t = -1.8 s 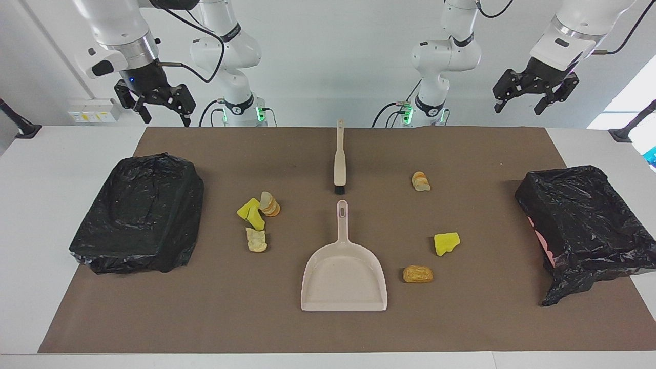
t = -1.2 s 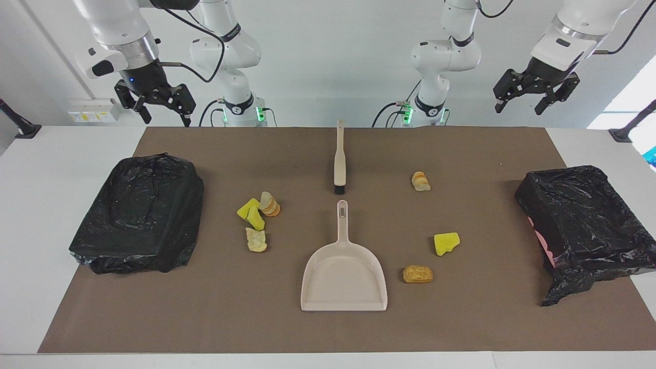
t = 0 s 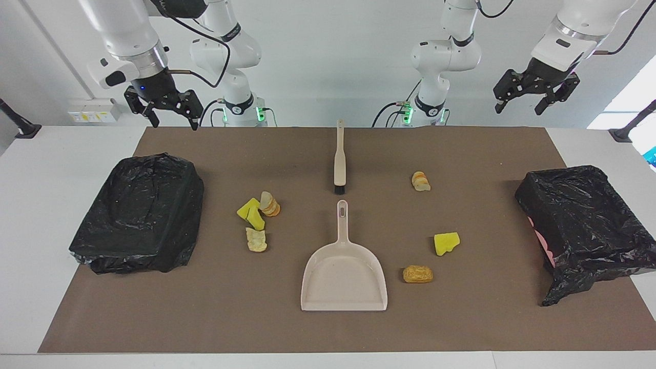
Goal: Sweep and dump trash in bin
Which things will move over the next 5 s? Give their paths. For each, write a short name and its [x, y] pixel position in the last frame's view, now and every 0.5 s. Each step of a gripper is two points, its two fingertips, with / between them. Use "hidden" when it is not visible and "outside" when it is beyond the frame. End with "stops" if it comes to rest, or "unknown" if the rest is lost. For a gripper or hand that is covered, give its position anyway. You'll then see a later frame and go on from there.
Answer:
beige hand brush with black bristles: [339, 162] [339, 162] [339, 162] [339, 162] [339, 162] [339, 162] [339, 162] hidden hidden hidden [401, 187]
robot's left gripper: [501, 110]/[538, 111] [500, 110]/[537, 111] [486, 112]/[523, 115] [422, 118]/[455, 121] [377, 119]/[406, 122] [346, 117]/[373, 121] [326, 132]/[350, 136] [328, 135]/[348, 138] [336, 136]/[343, 136] [345, 133]/[352, 133] [382, 148]/[390, 148]
robot's right gripper: [159, 125]/[195, 128] [171, 148]/[207, 149] [202, 185]/[236, 185] [233, 208]/[266, 209] [245, 220]/[277, 222] [257, 231]/[288, 234] [286, 231]/[317, 233] [322, 221]/[352, 222] [326, 224]/[354, 223] [335, 226]/[346, 225] [334, 228]/[344, 226]

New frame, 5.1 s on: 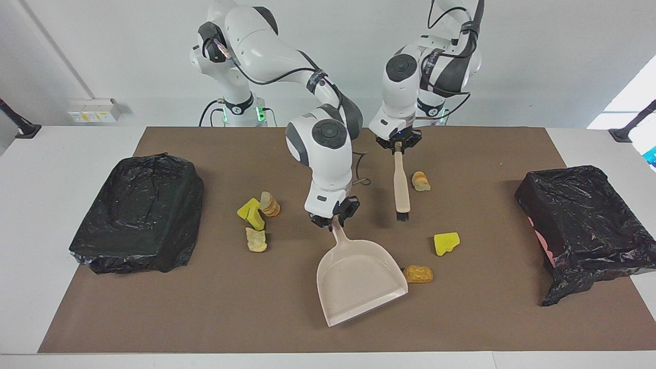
beige dustpan: [358, 275] [346, 241] [362, 218] [362, 205] [363, 197] [365, 199] [367, 199] [368, 197] [364, 194] stops
beige hand brush with black bristles: [401, 187] [453, 222] [489, 252] [477, 249] [459, 241] [443, 234] [406, 211] [408, 209] [443, 239] [457, 276] [445, 282]
yellow sponge chunk with green backing: [446, 243] [446, 243] [446, 243] [445, 243] [439, 242] [426, 240] [378, 207] [363, 192] [360, 191] stops
robot's left gripper: [396, 154]/[404, 154] [441, 182]/[450, 182] [477, 210]/[486, 210] [475, 210]/[484, 211] [456, 203]/[464, 204] [444, 198]/[452, 200] [408, 173]/[415, 176] [411, 168]/[418, 171] [463, 202]/[471, 206] [477, 241]/[486, 246] [472, 252]/[480, 258]
robot's right gripper: [329, 229]/[339, 226] [300, 210]/[307, 203] [316, 198]/[321, 191] [319, 185]/[323, 177] [320, 181]/[324, 174] [323, 184]/[327, 177] [328, 181]/[332, 174] [328, 181]/[332, 174] [324, 185]/[326, 178] stops

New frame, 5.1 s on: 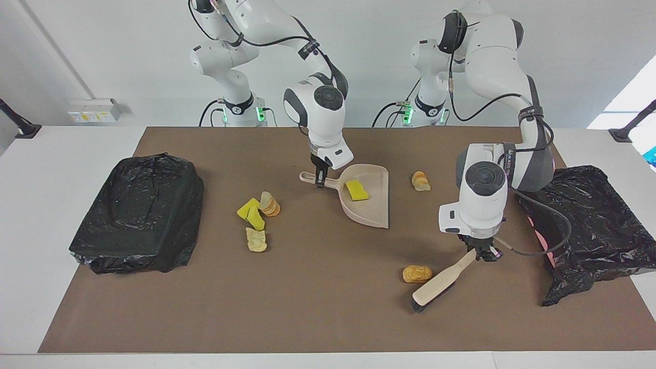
beige hand brush with black bristles: [441, 282] [435, 259] [435, 225] [432, 205] [443, 198] [435, 203] [410, 194] [396, 171] [426, 156] [439, 161] [426, 172]
yellow sponge chunk with green backing: [357, 191] [357, 191] [357, 191] [357, 191] [357, 191] [357, 191] [356, 190] [353, 185] [352, 184] [346, 184] [353, 176]
golden-brown oblong bread roll: [417, 274] [413, 257] [411, 226] [407, 211] [408, 212] [405, 211] [392, 208] [358, 204] [356, 200] [352, 200] [356, 193]
robot's left gripper: [472, 252]/[480, 258] [471, 236]/[477, 243] [469, 205]/[474, 212] [459, 178]/[465, 183] [455, 161]/[463, 163] [440, 172]/[448, 173] [413, 159]/[420, 160] [396, 139]/[403, 141] [417, 119]/[425, 118] [418, 129]/[425, 127] [404, 145]/[410, 143]

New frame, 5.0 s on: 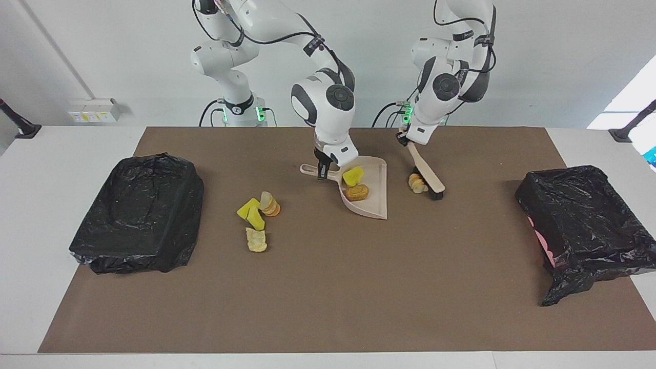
beige dustpan: [360, 184] [359, 184] [359, 185] [359, 187] [343, 193] [299, 198] [246, 199] [169, 187] [132, 183] [117, 183] [111, 176]
beige hand brush with black bristles: [426, 172] [396, 176] [372, 173] [396, 177] [392, 164] [373, 151] [359, 142] [354, 145] stops
yellow sponge chunk with green backing: [353, 176] [352, 176] [349, 177] [348, 178] [334, 183] [292, 184] [241, 183] [166, 173] [139, 174] [138, 179] [144, 177]
golden-brown oblong bread roll: [356, 193] [355, 193] [353, 194] [352, 196] [333, 202] [285, 205] [228, 204] [151, 194] [138, 198] [156, 208] [156, 211]
striped croissant piece: [417, 183] [390, 187] [363, 187] [364, 187] [349, 193] [306, 198] [255, 198] [180, 189] [163, 186] [172, 188] [165, 188]
robot's left gripper: [405, 145]/[411, 142] [383, 148]/[390, 148] [364, 143]/[370, 144] [387, 145]/[394, 145] [382, 132]/[389, 131] [365, 119]/[372, 119] [345, 115]/[352, 115] [343, 119]/[350, 119] [340, 123]/[356, 122] [353, 142]/[378, 143] [403, 150]/[433, 152]
robot's right gripper: [321, 179]/[322, 172] [320, 179]/[321, 172] [320, 179]/[321, 172] [319, 180]/[321, 172] [312, 182]/[315, 175] [276, 179]/[281, 172] [200, 174]/[208, 166] [118, 164]/[126, 156] [58, 152]/[66, 145] [58, 161]/[64, 152] [59, 151]/[63, 141]

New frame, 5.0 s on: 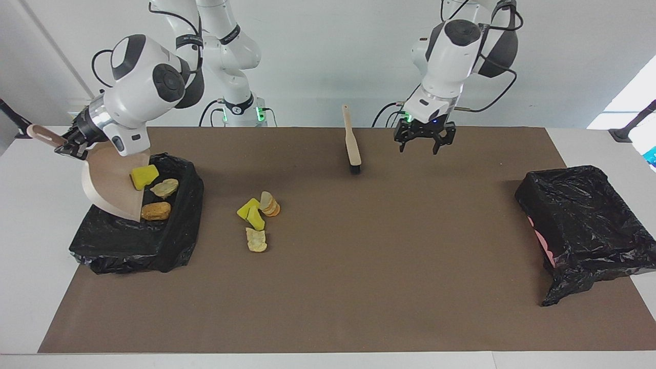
beige dustpan: [111, 176] [106, 176] [167, 177] [238, 188] [300, 213] [354, 248] [370, 260] [365, 264] stops
yellow sponge chunk with green backing: [144, 176] [149, 189] hidden [168, 191] stops
robot's left gripper: [401, 150]/[431, 152] [460, 129]/[497, 132] [499, 123]/[538, 125] [502, 121]/[541, 124] [499, 118]/[538, 121] [499, 117]/[538, 120] [500, 117]/[539, 119] [500, 117]/[539, 119] [500, 117]/[539, 119] [500, 116]/[538, 119] [497, 131]/[536, 135]
robot's right gripper: [59, 152]/[63, 142] [61, 144]/[66, 134] [126, 127]/[135, 121] [208, 137]/[218, 135] [289, 164]/[299, 164] [353, 207]/[363, 207] [361, 216]/[370, 216] [357, 219]/[368, 219] [346, 199]/[377, 198] [338, 149]/[368, 147] [336, 122]/[361, 118]

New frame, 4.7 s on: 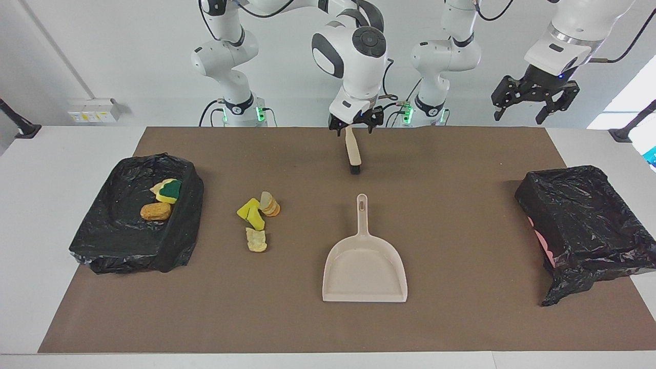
beige dustpan: [365, 264] [365, 264] [365, 264] [365, 264] [365, 264] [365, 264] [360, 265] [370, 258] [367, 244] [360, 224] [353, 204]
beige hand brush with black bristles: [353, 145] [353, 145] [353, 145] [353, 145] [352, 146] [351, 148] [312, 159] [263, 185] [231, 203] [247, 209] [276, 217]
striped croissant piece: [270, 204] [270, 204] [270, 204] [270, 204] [270, 204] [270, 204] [270, 204] [267, 205] [262, 204] [275, 199] [292, 195]
yellow sponge wedge: [247, 209] [247, 209] [247, 209] [247, 209] [247, 209] [247, 209] [247, 209] [245, 211] [243, 212] [261, 211] [291, 212]
yellow sponge wedge: [256, 218] [256, 218] [256, 218] [256, 218] [256, 218] [256, 218] [256, 218] [256, 218] [255, 218] [273, 213] [300, 205]
pale yellow crinkled food scrap: [256, 240] [256, 240] [256, 240] [256, 240] [256, 240] [256, 240] [256, 240] [256, 240] [256, 240] [265, 241] [290, 246]
robot's left gripper: [500, 118]/[539, 121] [479, 148]/[518, 153] [410, 183]/[444, 190] [359, 204]/[389, 210] [351, 212]/[380, 217] [353, 215]/[373, 218] [359, 217]/[369, 218] [383, 209]/[393, 212] [398, 205]/[405, 211] [402, 201]/[406, 209] [395, 186]/[398, 194]
robot's right gripper: [340, 134]/[368, 131] [332, 118]/[357, 114] [335, 119]/[357, 115] [338, 121]/[359, 116] [346, 120]/[352, 119] [344, 122]/[351, 122] [310, 128]/[318, 129] [258, 152]/[266, 153] [214, 168]/[222, 167] [237, 174]/[245, 173] [272, 183]/[279, 182]

